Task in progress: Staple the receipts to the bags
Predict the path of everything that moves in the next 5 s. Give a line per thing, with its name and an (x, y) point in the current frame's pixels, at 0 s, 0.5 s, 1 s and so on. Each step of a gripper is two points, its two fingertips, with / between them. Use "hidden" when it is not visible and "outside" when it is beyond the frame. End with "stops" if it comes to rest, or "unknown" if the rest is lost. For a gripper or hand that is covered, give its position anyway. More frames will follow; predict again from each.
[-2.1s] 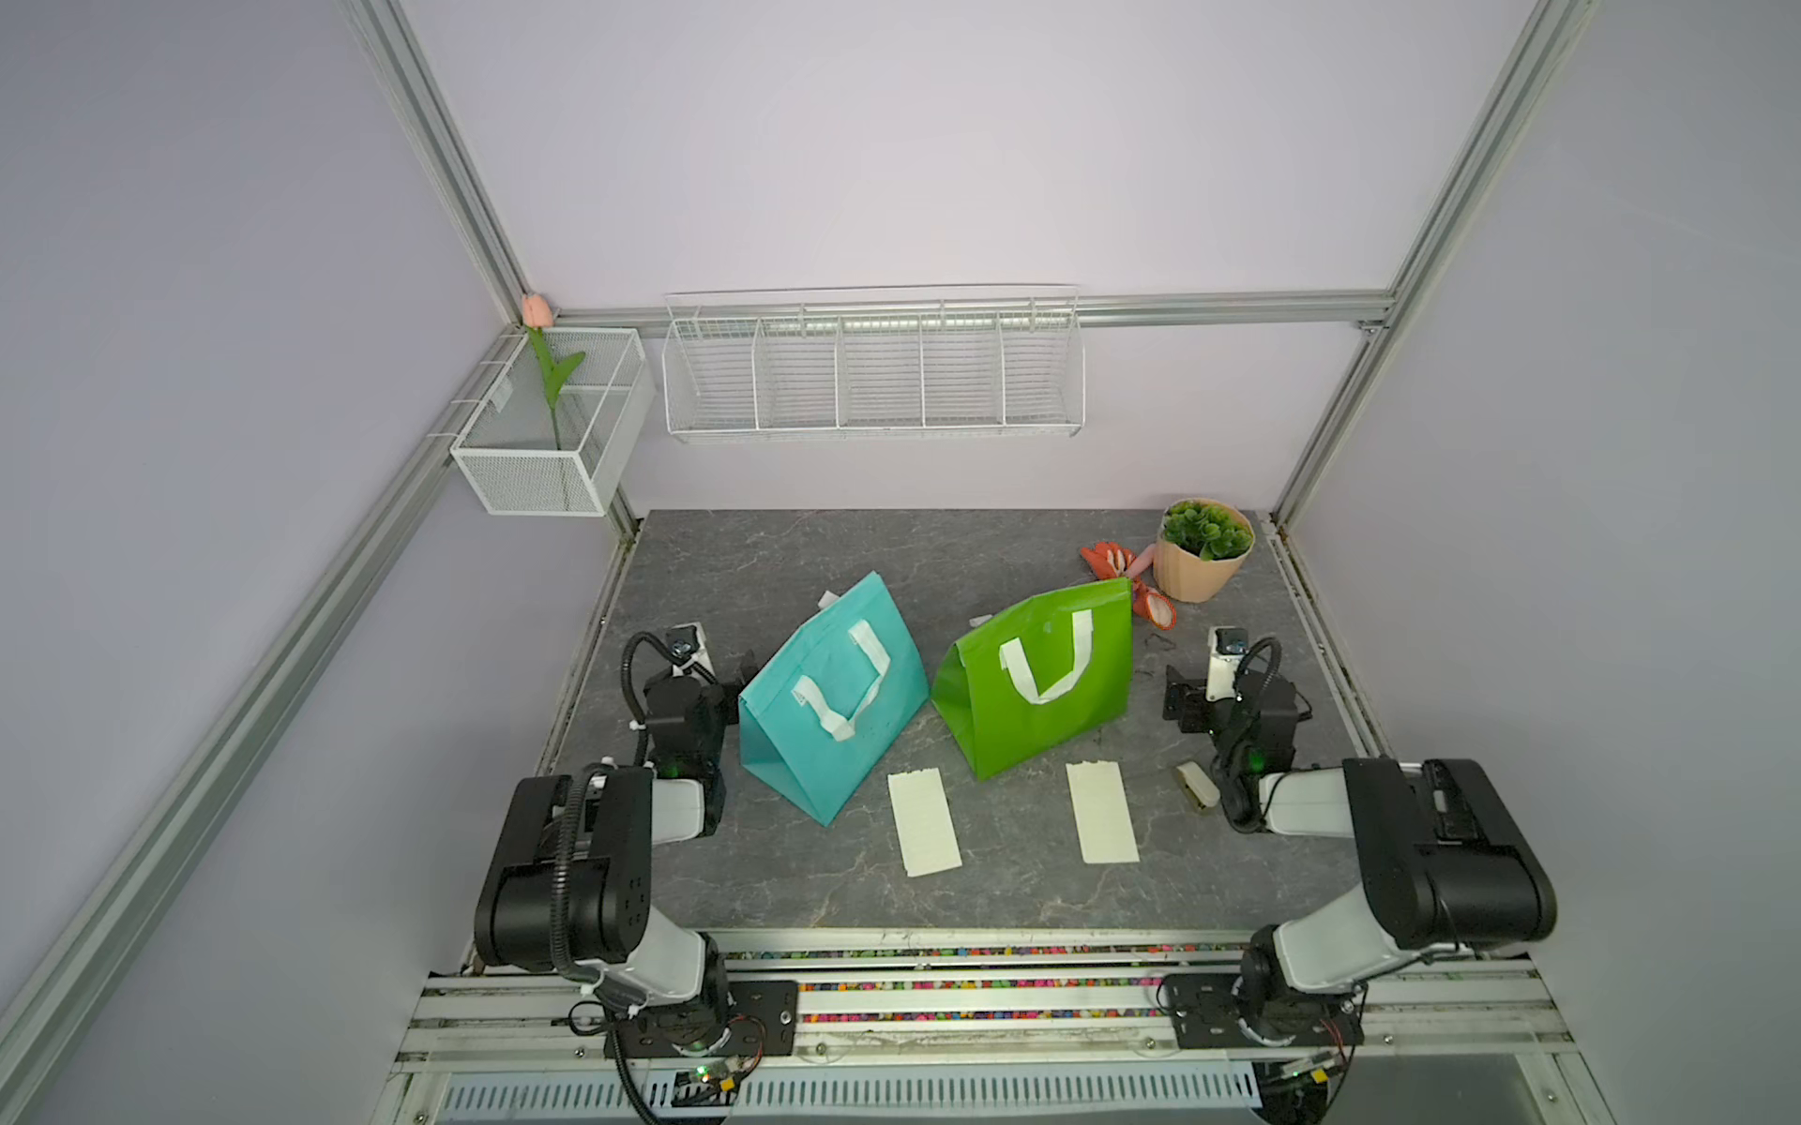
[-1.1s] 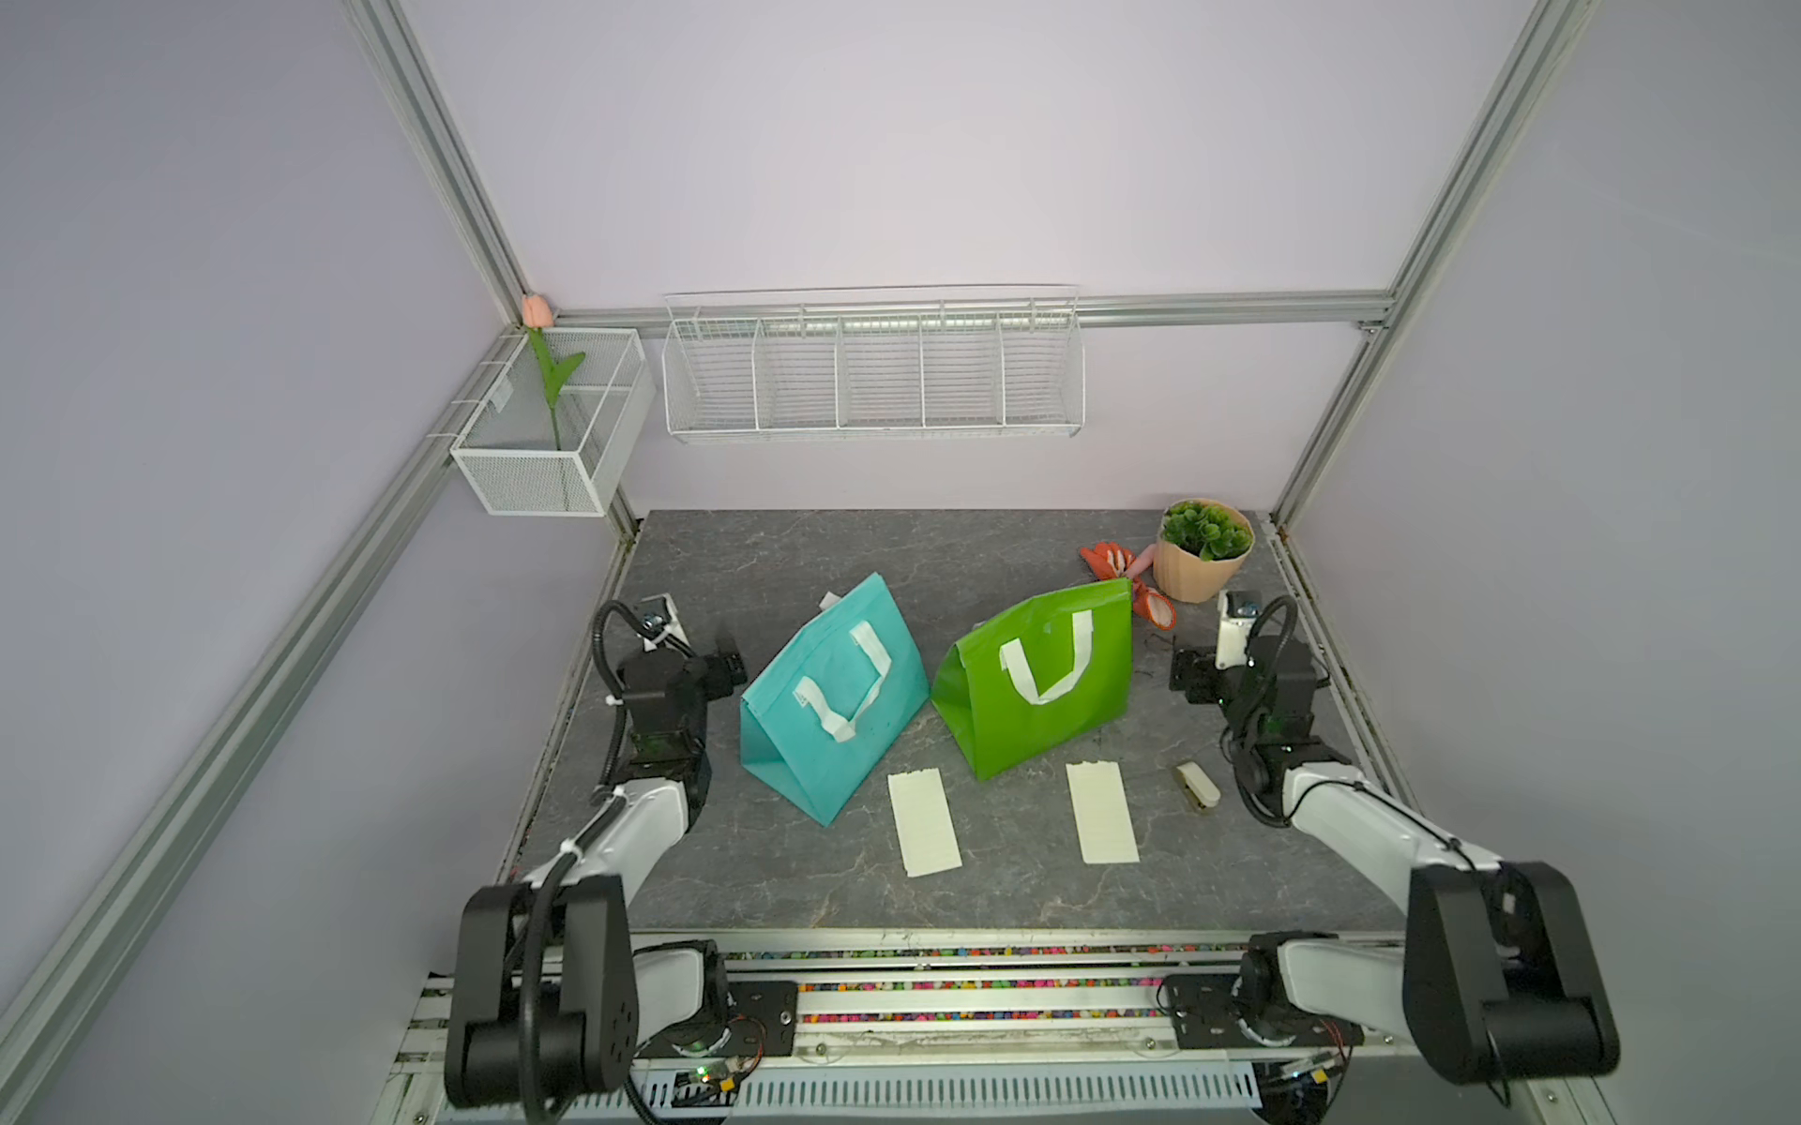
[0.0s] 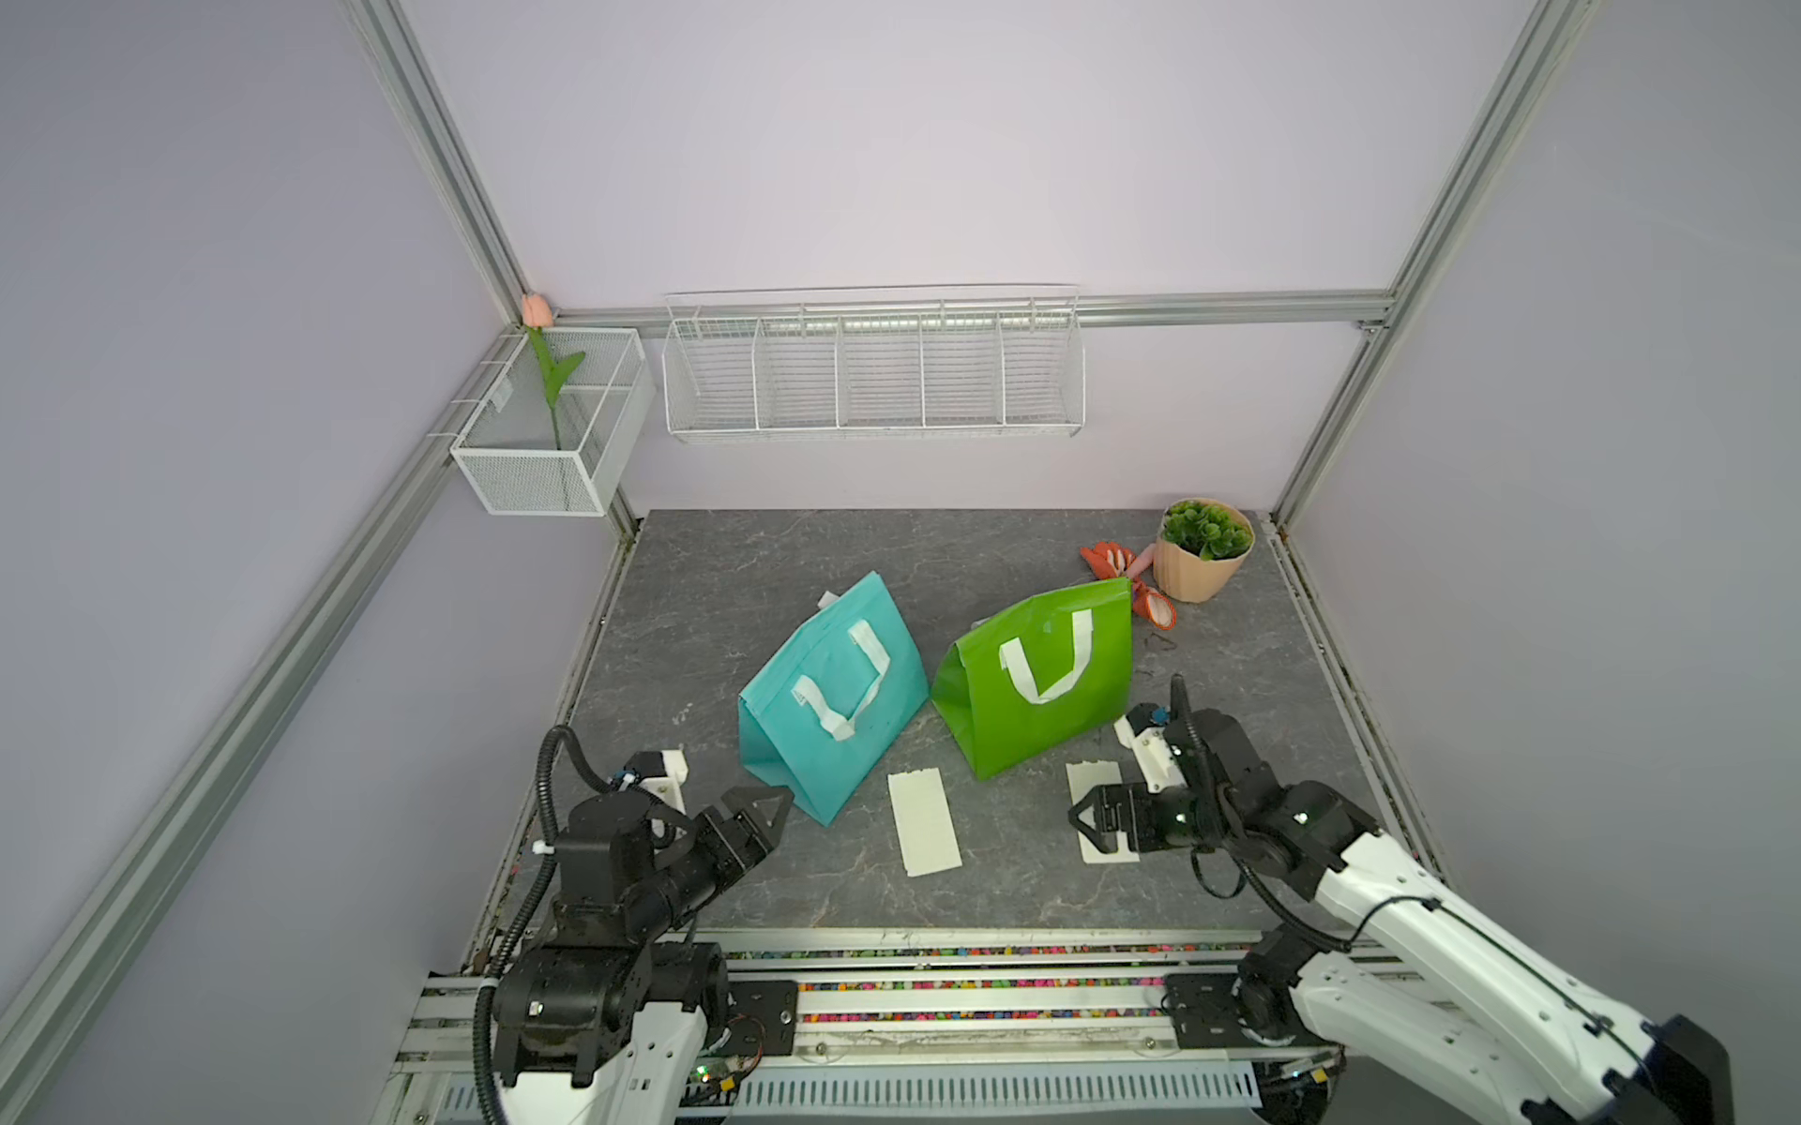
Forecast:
teal bag: (833, 697) (826, 695) (813, 690) (808, 703) (819, 664) stops
paper receipt: (923, 821) (923, 821) (923, 821) (923, 821) (923, 821) (921, 821) (920, 826) (919, 830) (899, 792) (873, 739) (827, 686)
robot's left gripper: (747, 831)/(787, 792) (805, 780)/(857, 757) (788, 767)/(840, 739) (848, 787)/(897, 769) (873, 764)/(918, 744) (879, 786)/(917, 771) (894, 781)/(918, 773) (893, 795)/(895, 795) (886, 747)/(888, 747) (858, 693)/(860, 694) (814, 638)/(816, 638)
robot's right gripper: (1072, 816)/(1130, 811) (961, 797)/(1020, 783) (908, 793)/(962, 782) (928, 795)/(969, 787) (918, 806)/(956, 799) (923, 806)/(948, 802) (922, 802)/(942, 799) (914, 797)/(945, 791) (930, 773)/(974, 753) (958, 754)/(1007, 727) (892, 653)/(923, 590)

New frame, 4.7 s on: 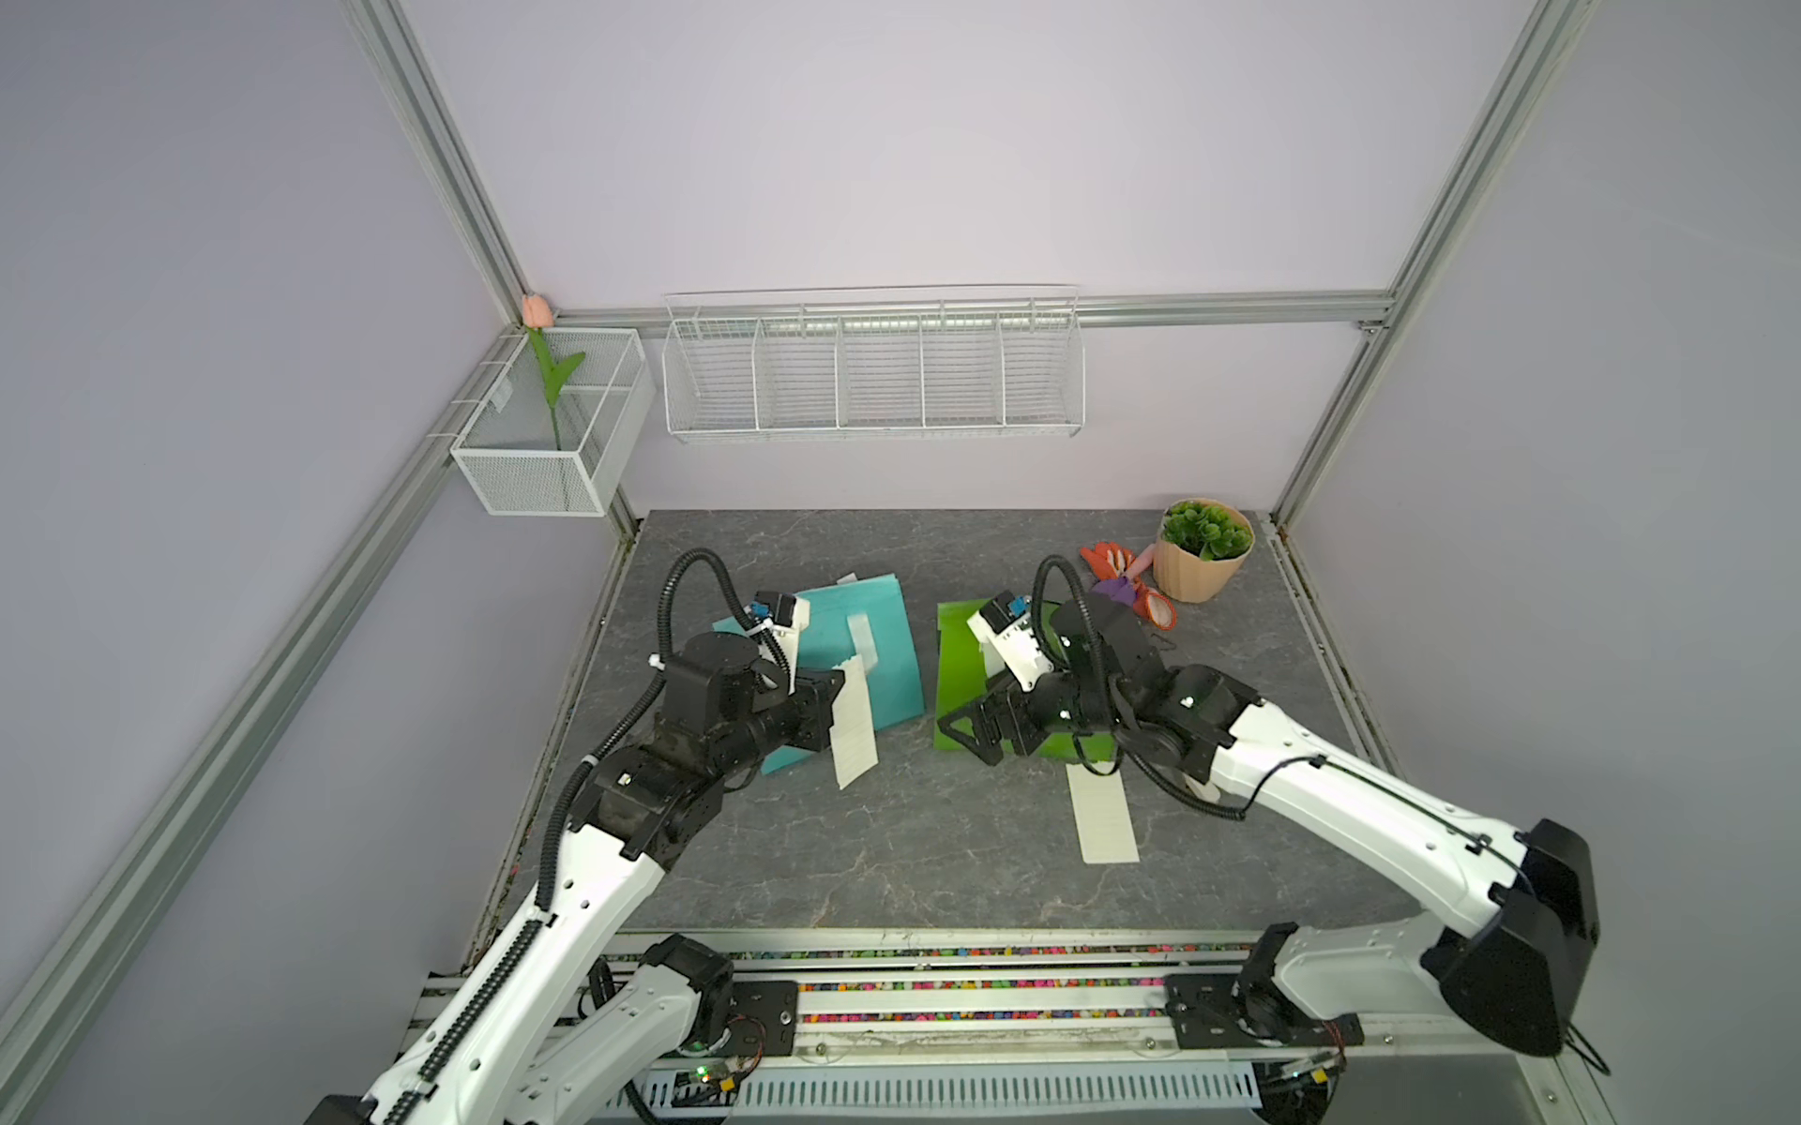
teal bag: (822, 669) (824, 669) (827, 675) (824, 677) (826, 674) (846, 675) stops
paper receipt: (850, 723) (816, 667) (822, 647) (818, 644) (823, 642) (842, 644) stops
robot's left gripper: (838, 676)/(840, 676) (800, 624)/(803, 625) (811, 608)/(813, 608) (789, 604)/(791, 605) (802, 599)/(804, 600) (832, 602)/(834, 603) stops
robot's right gripper: (941, 725)/(987, 688) (882, 632)/(904, 572) (856, 580)/(862, 529) (844, 608)/(846, 580) (850, 607)/(850, 604) (884, 604)/(885, 599) (890, 627)/(896, 573) (873, 591)/(878, 553) (857, 610)/(862, 584) (863, 602)/(864, 593) (861, 600)/(861, 599)

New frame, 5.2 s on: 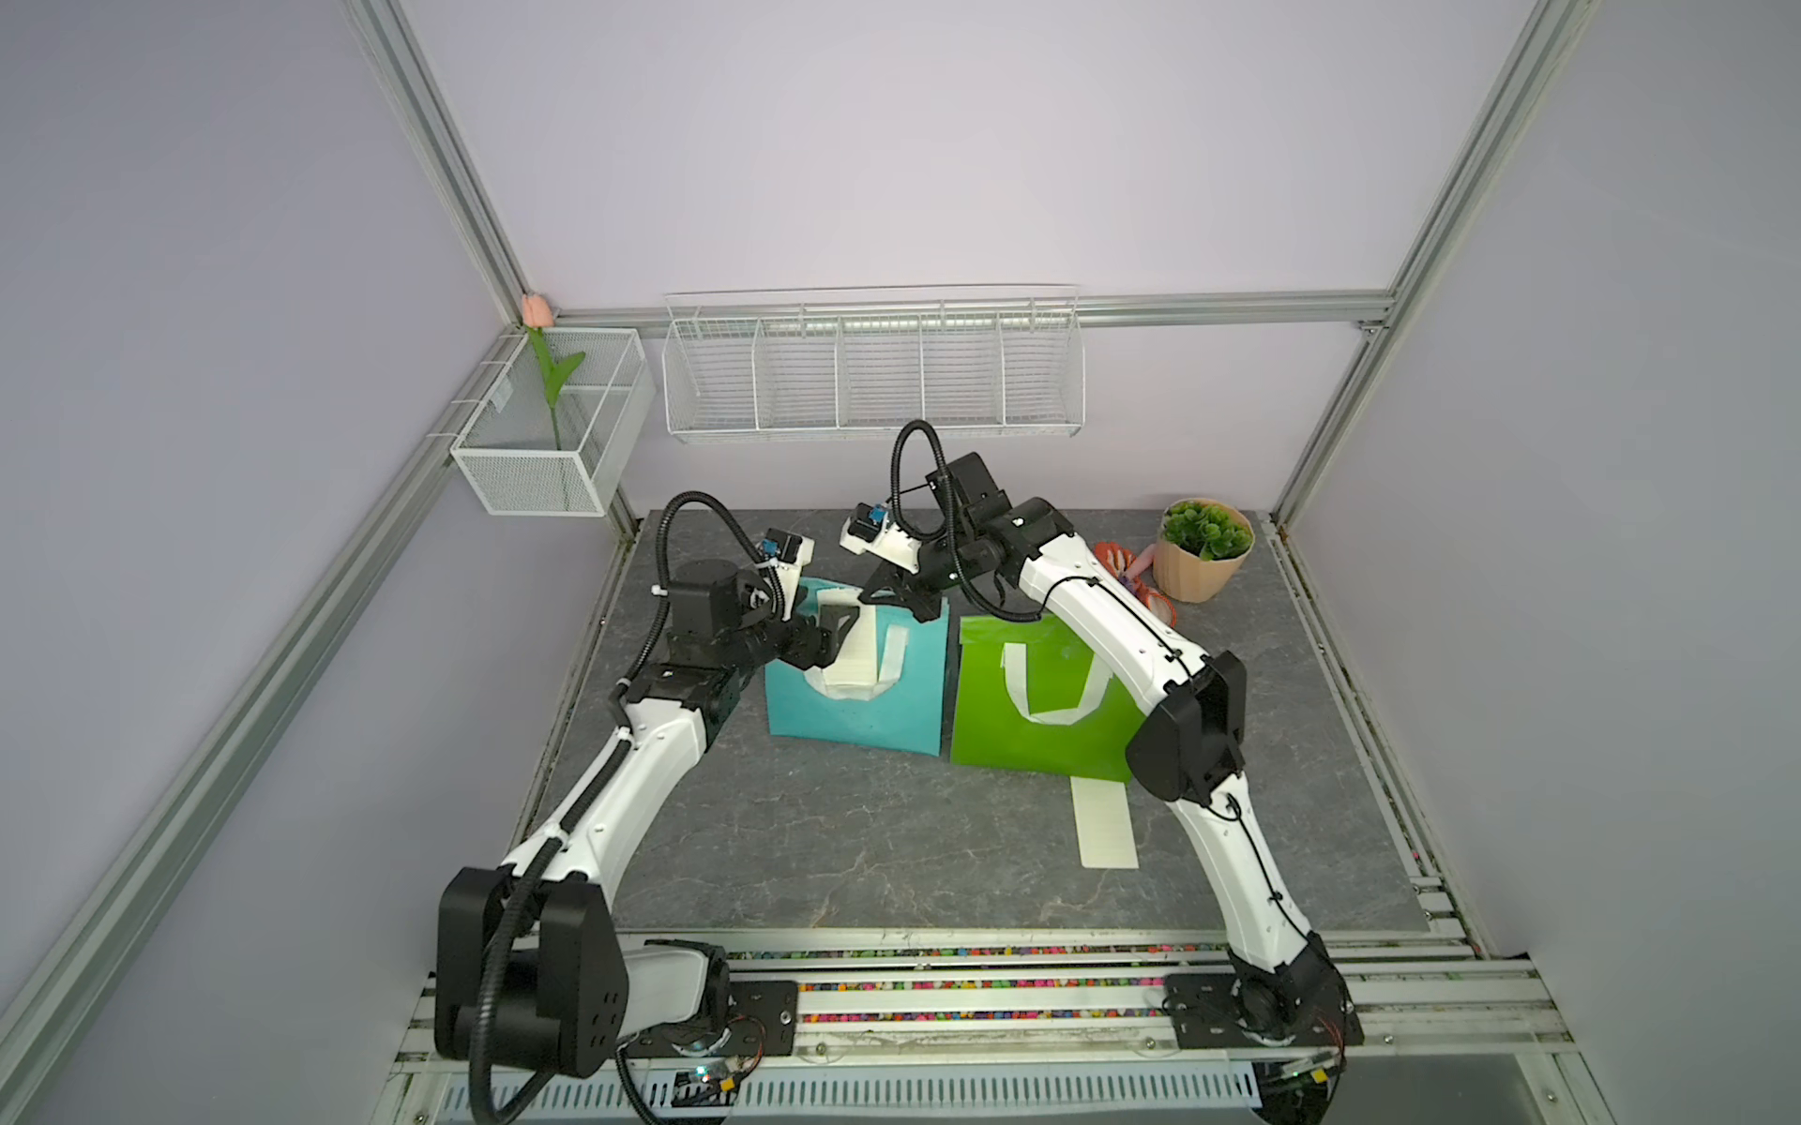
robot's left gripper: (806, 592)/(854, 612) (785, 563)/(836, 593) (826, 583)/(860, 608) (818, 557)/(852, 586) (822, 587)/(853, 615) (833, 589)/(864, 620) (823, 602)/(856, 638) (832, 605)/(861, 635) (854, 618)/(856, 620) (856, 631)/(858, 633) (858, 632)/(860, 633)
robot's right gripper: (862, 599)/(863, 598) (871, 607)/(871, 605) (886, 606)/(886, 604) (886, 608)/(886, 606) (882, 611)/(882, 609) (874, 621)/(873, 619) (880, 617)/(880, 614) (883, 616)/(882, 613) (881, 621)/(878, 599) (926, 608)/(944, 531) (1159, 677)/(1234, 661)

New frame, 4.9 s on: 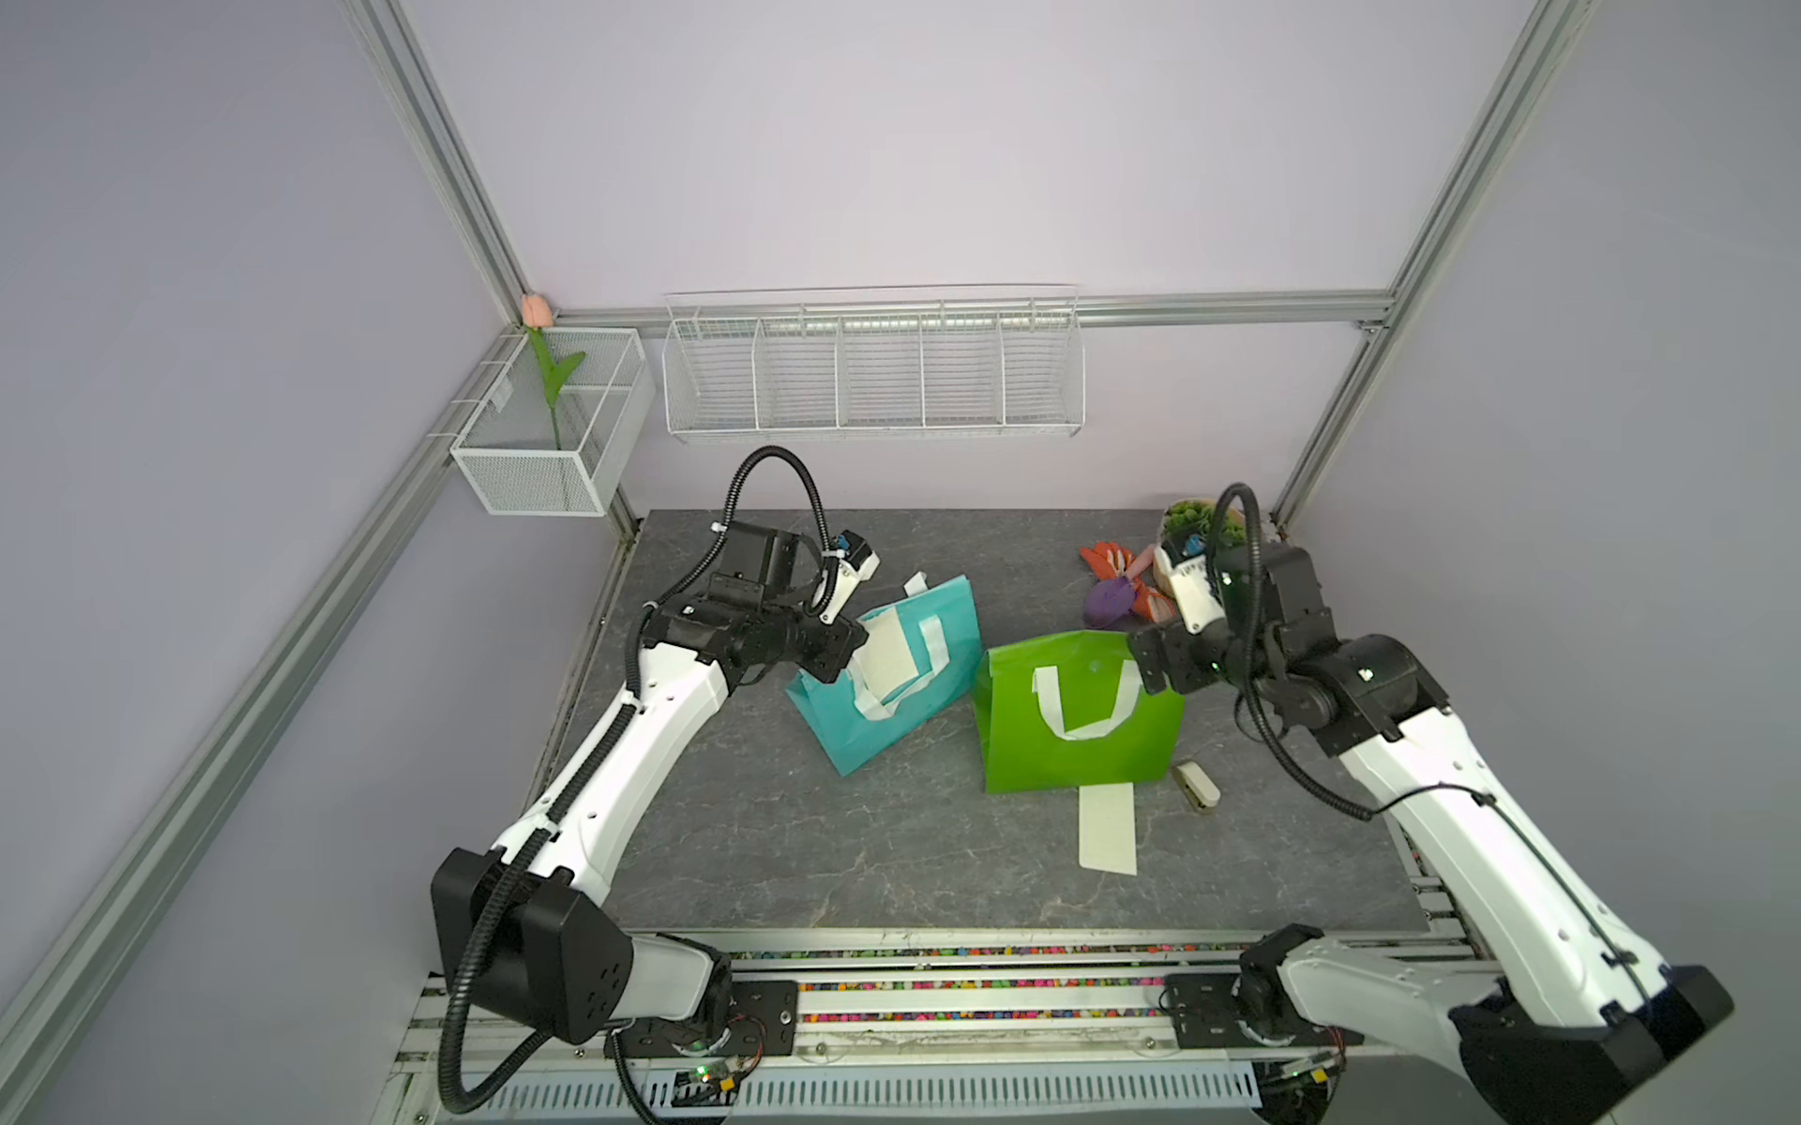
teal bag: (886, 678) (867, 680) (869, 697) (870, 705) (872, 708) (872, 711) (884, 723) (891, 723) stops
paper receipt: (881, 655) (861, 657) (861, 672) (863, 682) (866, 686) (867, 686) (878, 695) (883, 695) stops
small beige stapler: (1199, 785) (1199, 785) (1199, 785) (1199, 785) (1201, 782) (1202, 780) (1217, 703) (1068, 616) (929, 599) (872, 610) (869, 613)
robot's left gripper: (860, 636)/(862, 637) (837, 639)/(840, 640) (836, 659)/(838, 660) (836, 667)/(838, 667) (840, 668)/(842, 669) (842, 670)/(844, 671) (851, 679)/(853, 679) (857, 679)/(859, 680) (862, 672)/(864, 672) stops
robot's right gripper: (1129, 640)/(1204, 611) (1190, 752)/(1266, 760) (1173, 764)/(1234, 775) (1182, 780)/(1226, 793) (1180, 772)/(1227, 788) (1194, 777)/(1212, 782) (1219, 705)/(1240, 710) (1069, 605)/(1089, 599) (894, 606)/(911, 596) (849, 616)/(866, 605) (852, 612)/(870, 602)

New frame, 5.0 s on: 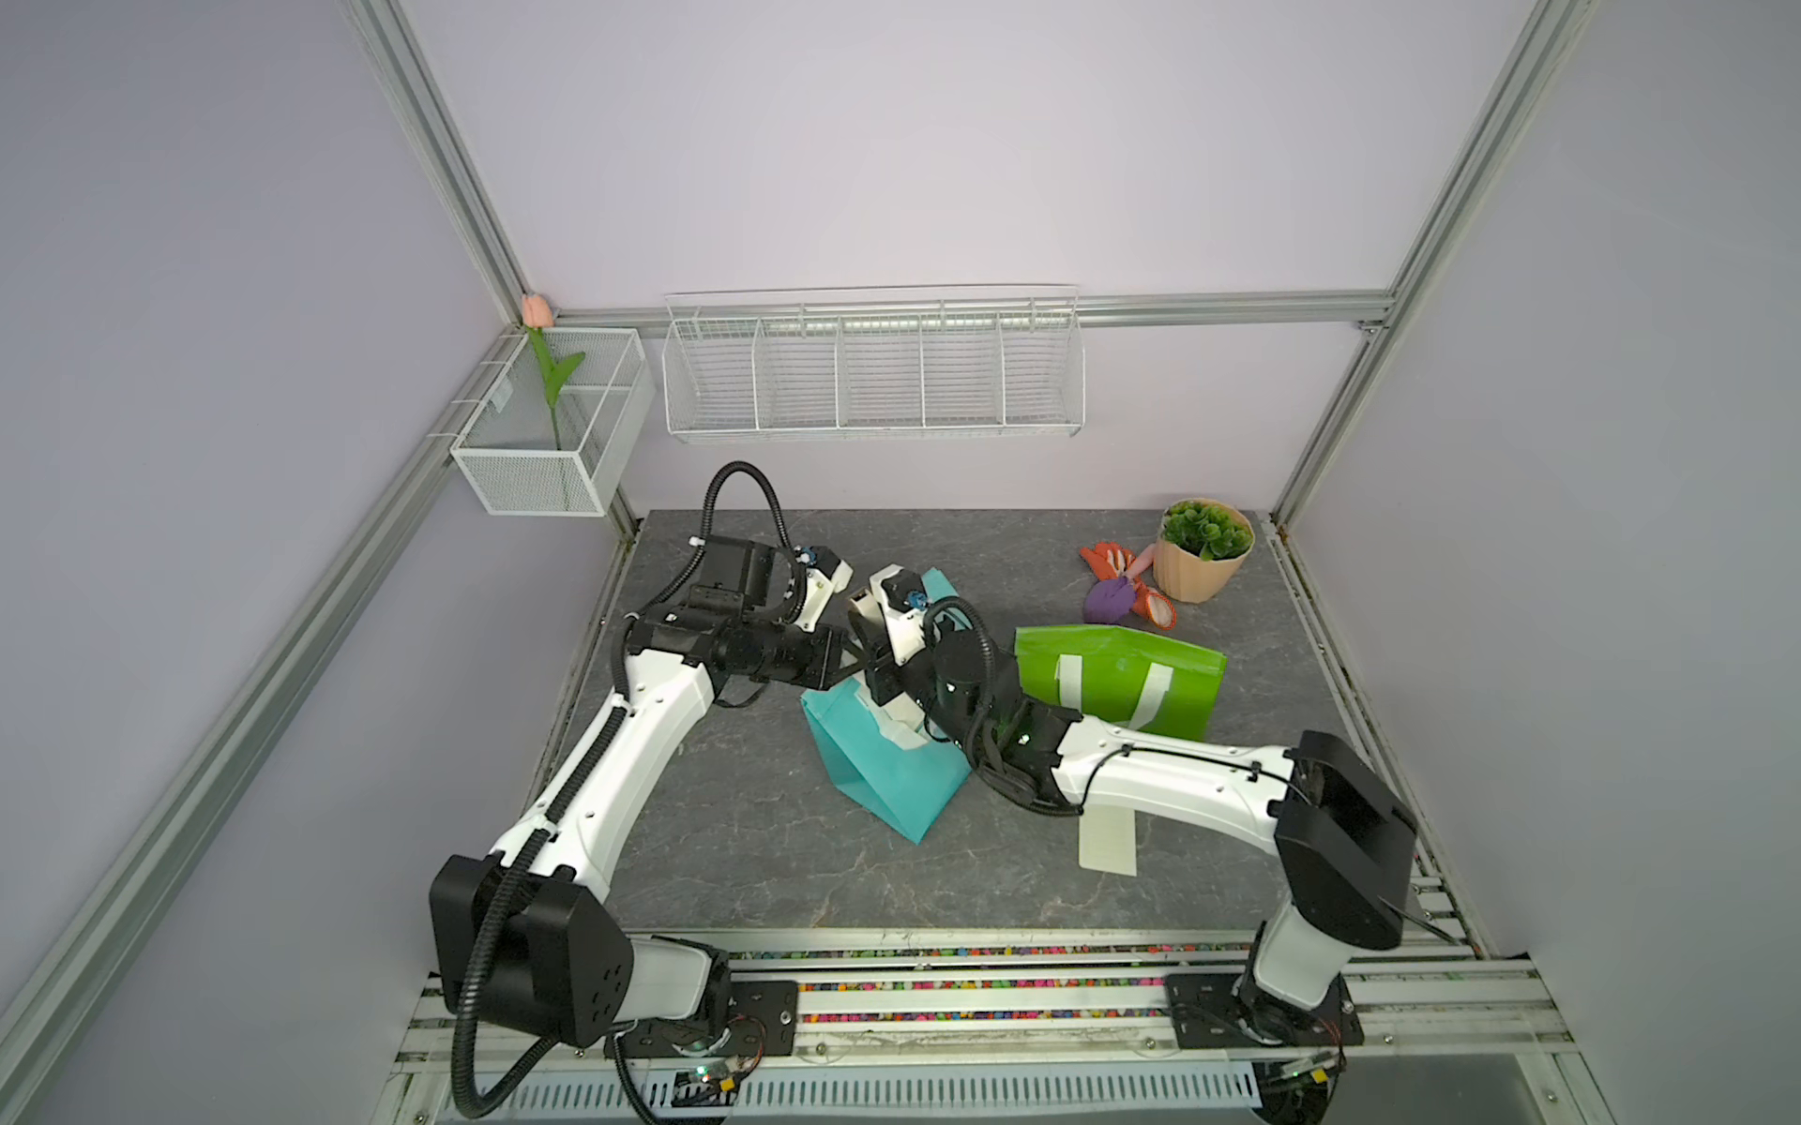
teal bag: (900, 717) (895, 712) (898, 728) (902, 701) (906, 674) (899, 662) (874, 670) (863, 697) stops
paper receipt: (892, 689) (886, 689) (889, 697) (896, 669) (902, 641) (896, 629) (872, 639) (855, 668) stops
small beige stapler: (870, 613) (872, 616) (881, 636) (893, 669) (905, 703) (936, 757) (998, 841) (1010, 860) (1010, 861) hidden hidden
robot's left gripper: (862, 661)/(864, 661) (857, 658)/(859, 658) (859, 669)/(861, 669) (872, 649)/(873, 650) (889, 605)/(891, 607) (884, 608)/(886, 609) (850, 621)/(852, 621) (827, 657)/(829, 657) stops
robot's right gripper: (851, 613)/(869, 602) (855, 620)/(873, 610) (856, 640)/(914, 596) (948, 648)/(971, 581) (915, 631)/(924, 570) (892, 620)/(910, 566) (921, 651)/(959, 598) (1001, 801)/(1069, 778) (1008, 852)/(1066, 847) (988, 861)/(1025, 860) (1016, 825)/(1047, 816)

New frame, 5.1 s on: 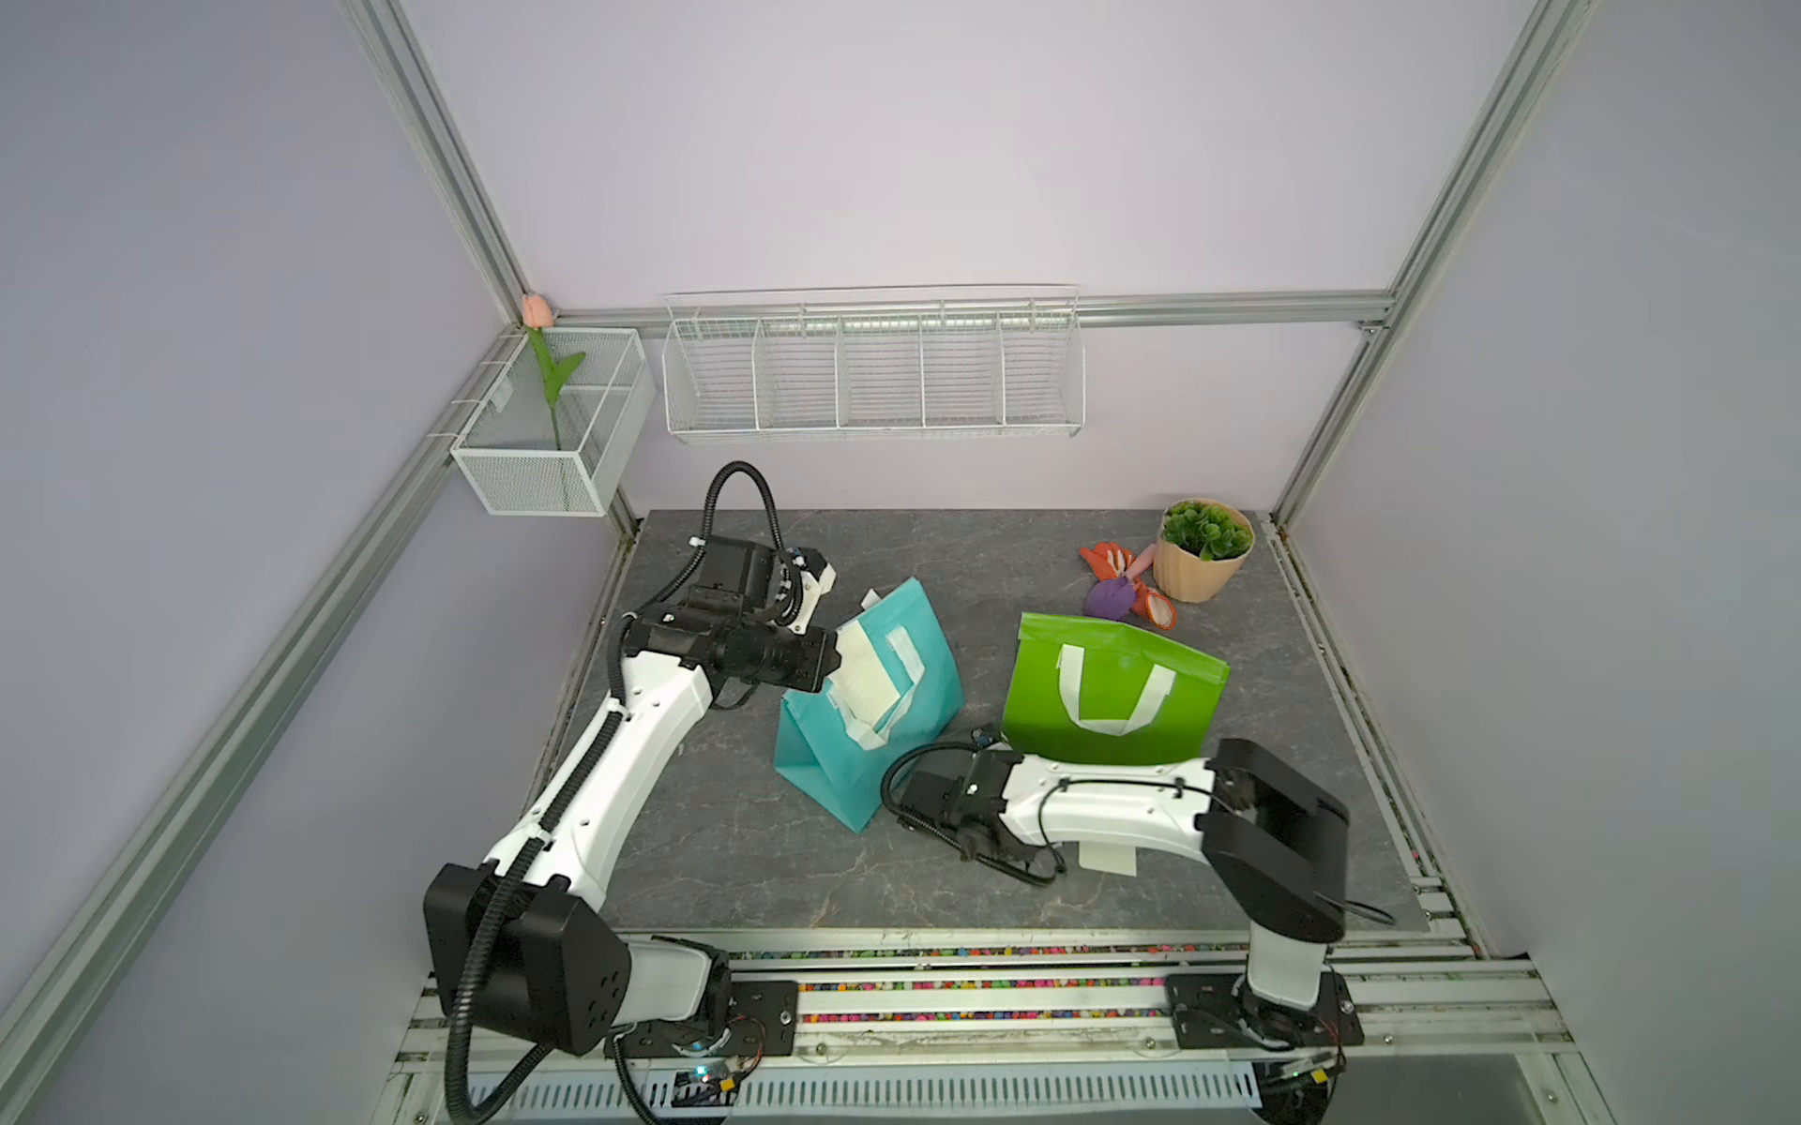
small beige stapler: hidden hidden hidden (1067, 838) (1061, 832) hidden hidden hidden hidden hidden (1024, 683)
robot's right gripper: (1024, 820)/(1052, 808) (1025, 834)/(1075, 800) (1046, 837)/(1104, 822) (1063, 843)/(1100, 838) (1057, 840)/(1084, 837) (1065, 821)/(1084, 815) (1060, 817)/(1078, 804) (1045, 814)/(1099, 781) (1046, 826)/(1095, 806) (1063, 810)/(1077, 804) (999, 670)/(1014, 667)

